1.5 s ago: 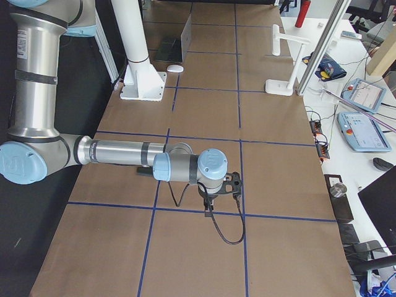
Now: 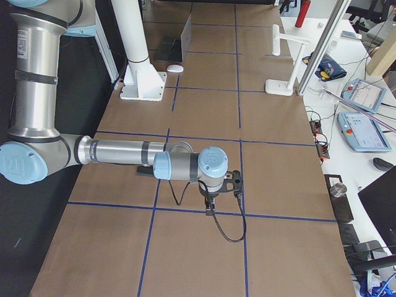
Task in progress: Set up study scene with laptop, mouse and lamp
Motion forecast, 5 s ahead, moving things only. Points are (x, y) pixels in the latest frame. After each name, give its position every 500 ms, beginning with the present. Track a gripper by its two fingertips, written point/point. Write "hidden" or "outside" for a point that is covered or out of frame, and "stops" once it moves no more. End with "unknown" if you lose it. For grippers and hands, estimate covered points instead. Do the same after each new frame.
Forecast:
robot's left gripper: outside outside outside outside outside (189, 3)/(199, 7) (183, 16)/(194, 21) (181, 20)/(192, 24) (178, 23)/(190, 27) (177, 26)/(188, 29) (180, 28)/(185, 29)
robot's right gripper: (208, 188)/(209, 210) (209, 188)/(210, 210) (210, 186)/(212, 208) (213, 185)/(215, 206) (215, 183)/(217, 204) stops

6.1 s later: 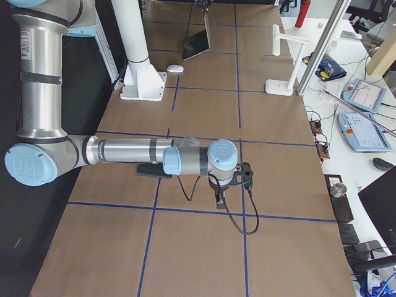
grey open laptop: (197, 41) (210, 49) (223, 56) (226, 67) (230, 78) (231, 84) (229, 85) stops
robot's left gripper: (206, 13)/(207, 13) (223, 20)/(224, 20) (233, 27)/(234, 27) (238, 40)/(239, 40) (242, 54)/(243, 54) (243, 60)/(244, 60) (240, 65)/(241, 65) (237, 63)/(246, 62) (227, 47)/(241, 46) (212, 33)/(222, 36) (205, 34)/(212, 38)
robot's right gripper: (218, 181)/(220, 203) (218, 181)/(220, 203) (218, 181)/(220, 203) (218, 181)/(220, 203) (218, 181)/(220, 203) (218, 181)/(220, 203) (218, 180)/(220, 202) (220, 180)/(222, 202) (224, 177)/(226, 199) (224, 157)/(223, 178) (206, 142)/(202, 161)

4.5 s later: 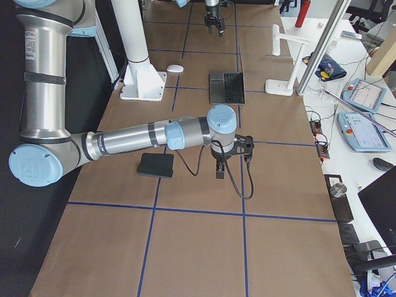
robot's left gripper: (211, 33)/(221, 36) (204, 34)/(212, 38) (199, 37)/(207, 42) stops
robot's right gripper: (223, 155)/(221, 175) (204, 142)/(200, 160) (184, 146)/(180, 163) (171, 150)/(167, 165) (162, 165)/(157, 181) (158, 169)/(153, 186) (158, 168)/(154, 185) (157, 166)/(153, 183) (157, 165)/(153, 181) (156, 170)/(155, 177) (157, 171)/(157, 171)

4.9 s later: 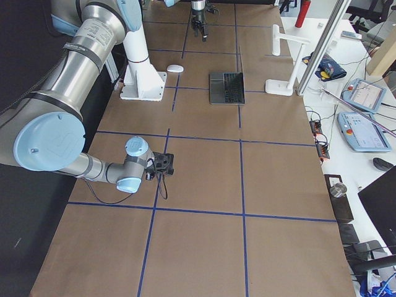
black mouse pad: (157, 163) (163, 151) (177, 137) (194, 121) (207, 112) (218, 108) (222, 108) (221, 110) stops
robot's left gripper: (197, 36)/(204, 41) (197, 36)/(204, 41) (197, 36)/(204, 41) (197, 36)/(204, 41) (197, 36)/(204, 41) (197, 36)/(204, 41) (197, 36)/(204, 41) (197, 36)/(204, 41) (197, 36)/(204, 41) (197, 36)/(203, 41) (192, 38)/(195, 45)
robot's right gripper: (157, 172)/(156, 173) (160, 162)/(160, 162) (176, 146)/(176, 147) (193, 128)/(193, 128) (211, 112)/(211, 113) (221, 108)/(221, 108) (222, 109)/(222, 110) (221, 112)/(221, 112) (222, 109)/(222, 116) (230, 107)/(230, 121) (235, 114)/(237, 129)

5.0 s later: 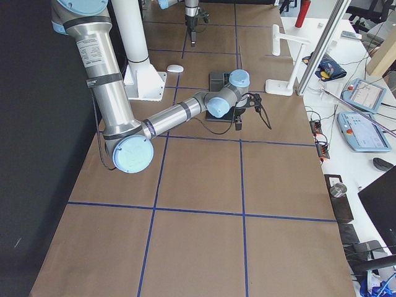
white computer mouse: (175, 69) (175, 69) (175, 69) (175, 69) (175, 69) (175, 69) (175, 69) (175, 69) (178, 67) (183, 65) (191, 73)
robot's left gripper: (191, 39)/(193, 46) (177, 47)/(177, 54) (173, 56)/(172, 64) (173, 61)/(171, 68) (173, 61)/(172, 69) (175, 61)/(174, 69) (175, 62)/(174, 70) (175, 63)/(174, 71) (175, 66)/(174, 71) (182, 63)/(181, 67) (193, 67)/(194, 72)
robot's right gripper: (236, 115)/(237, 129) (239, 124)/(244, 138) (241, 128)/(246, 143) (240, 128)/(246, 142) (240, 128)/(246, 142) (239, 127)/(245, 142) (239, 126)/(244, 141) (238, 126)/(244, 141) (239, 126)/(245, 141) (239, 126)/(244, 141) (232, 138)/(239, 154)

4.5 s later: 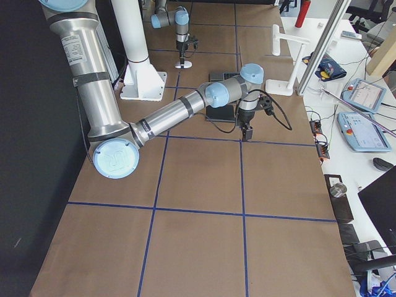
white computer mouse: (183, 64) (192, 74) (201, 83) (209, 91) (216, 100) (220, 106) (221, 109) stops
robot's left gripper: (183, 63)/(183, 67) (194, 68)/(194, 73) (200, 80)/(201, 85) (210, 92)/(212, 98) (216, 101)/(217, 106) (219, 104)/(220, 109) (220, 105)/(221, 110) (225, 99)/(227, 106) (222, 82)/(225, 88) (214, 50)/(215, 55) (211, 27)/(210, 33)
robot's right gripper: (238, 126)/(244, 141) (231, 140)/(238, 156) (218, 166)/(223, 185) (216, 169)/(222, 189) (215, 170)/(220, 190) (214, 171)/(219, 191) (213, 173)/(218, 193) (213, 173)/(218, 193) (214, 175)/(218, 194) (214, 178)/(218, 198) (212, 181)/(216, 201)

